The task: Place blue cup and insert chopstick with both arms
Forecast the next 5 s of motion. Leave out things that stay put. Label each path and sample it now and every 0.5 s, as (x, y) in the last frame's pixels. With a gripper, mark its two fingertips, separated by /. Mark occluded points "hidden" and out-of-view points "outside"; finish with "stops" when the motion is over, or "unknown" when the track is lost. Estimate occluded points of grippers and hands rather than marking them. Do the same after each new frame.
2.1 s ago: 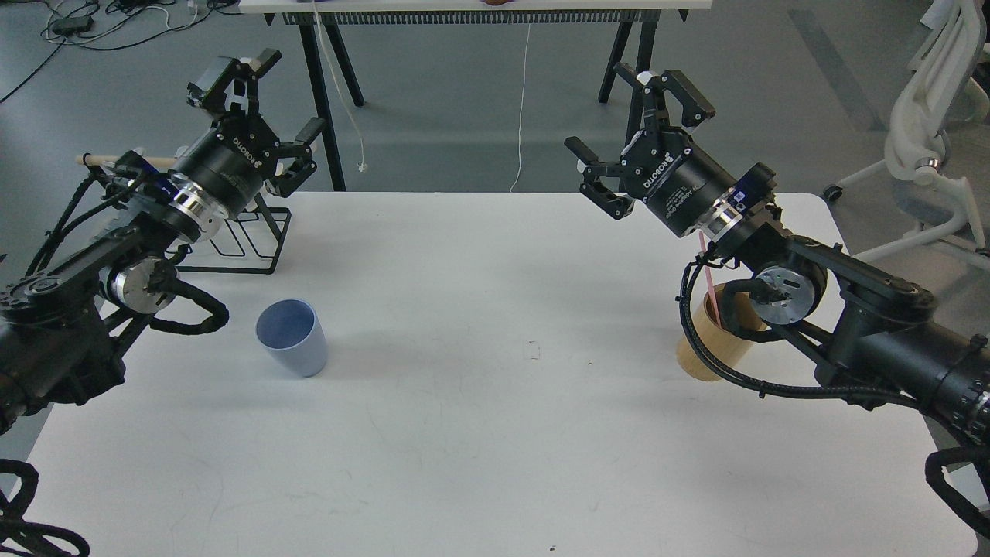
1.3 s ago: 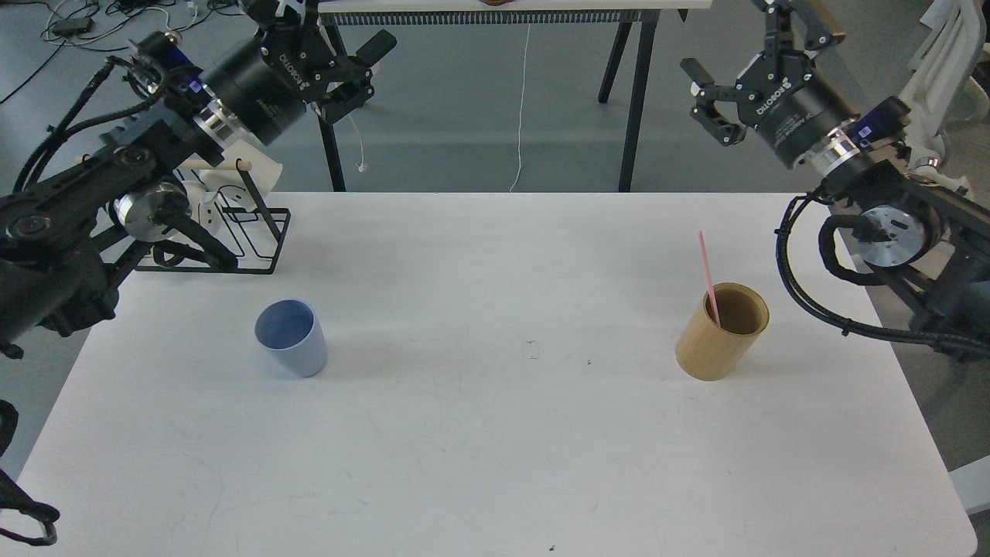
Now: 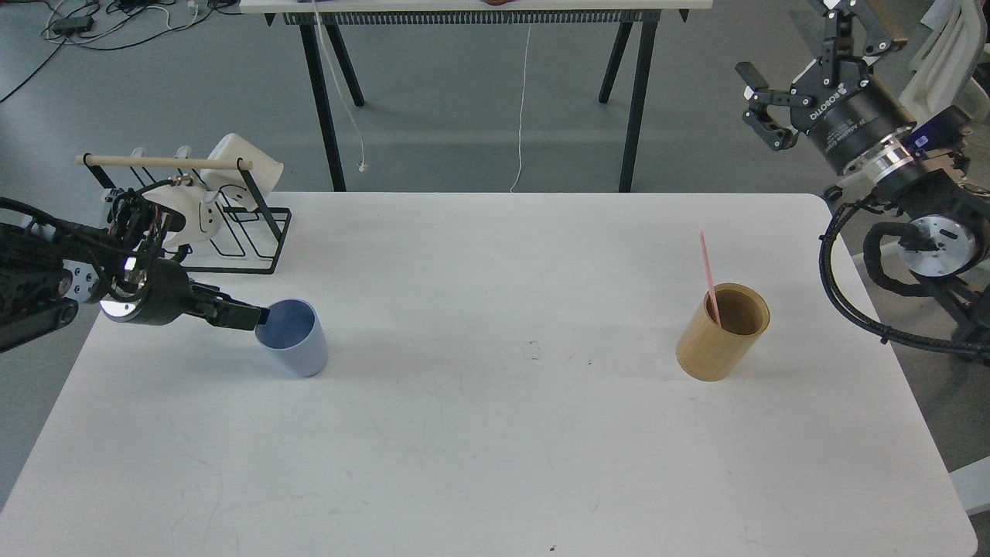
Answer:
blue cup: (291, 337) (291, 337) (320, 316) (362, 289) (457, 254) (476, 280) (482, 306) (479, 315) (488, 323) (497, 330) (497, 330)
robot's left gripper: (259, 317)/(211, 297) (265, 312)/(243, 303) (258, 313)/(255, 311) (275, 298)/(275, 298) (433, 227)/(433, 227) (505, 271)/(505, 271) (464, 277)/(464, 277) (463, 287)/(458, 282) (497, 305)/(472, 281) (539, 233)/(497, 232) (405, 14)/(417, 76)
robot's right gripper: outside/(742, 60) outside/(743, 60) outside/(749, 59) outside/(748, 60) outside/(831, 35) outside/(848, 55) outside/(850, 55) outside/(848, 60) (906, 3)/(838, 70) outside/(809, 45) (733, 141)/(770, 141)

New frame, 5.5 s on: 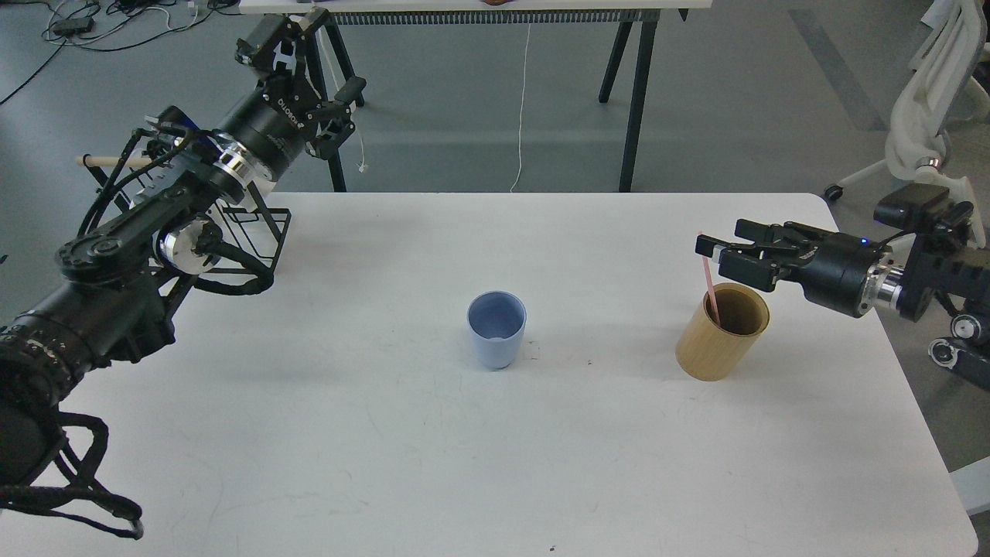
pink chopstick: (713, 297) (713, 297) (716, 294) (723, 276) (726, 187) (540, 189) (505, 228) (501, 258) (506, 280) (501, 286) (501, 286)
robot's left gripper: (330, 23)/(362, 86) (328, 51)/(359, 112) (329, 55)/(360, 115) (329, 56)/(361, 116) (312, 90)/(341, 147) (261, 150)/(288, 202) (254, 161)/(281, 213) (254, 162)/(282, 214) (256, 163)/(283, 215) (259, 162)/(287, 214) (259, 135)/(288, 188)
robot's right gripper: (700, 241)/(733, 228) (673, 245)/(689, 238) (683, 240)/(688, 238) (712, 214)/(713, 213) (761, 67)/(761, 67) (543, 88)/(543, 88) (506, 135)/(506, 135) (495, 173)/(495, 173) (491, 202)/(505, 195) (479, 147)/(516, 137) (681, 43)/(653, 104)

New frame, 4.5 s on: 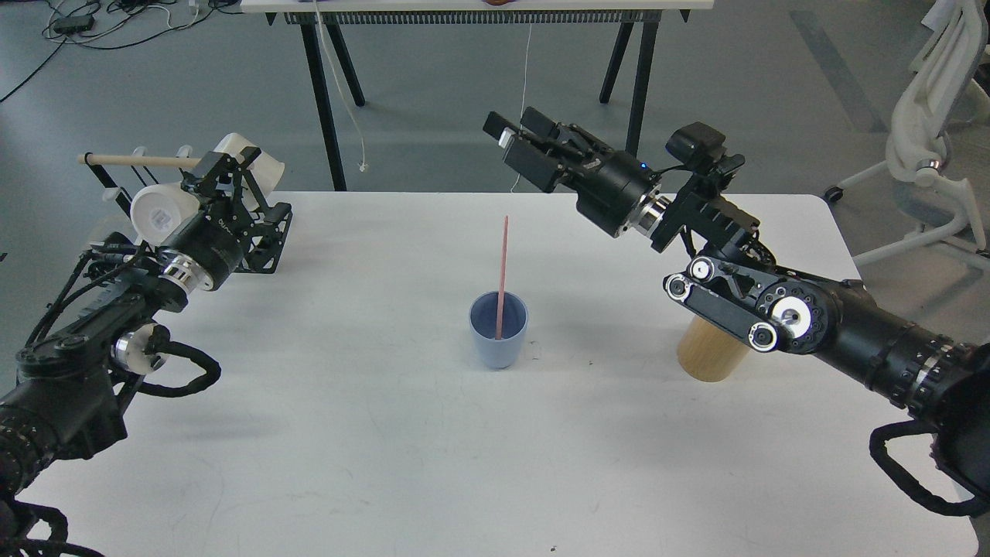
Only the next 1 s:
robot's left gripper: (260, 161)/(287, 213) (258, 134)/(287, 188) unknown
robot's right gripper: (481, 140)/(519, 131) (683, 45)/(653, 107) unknown

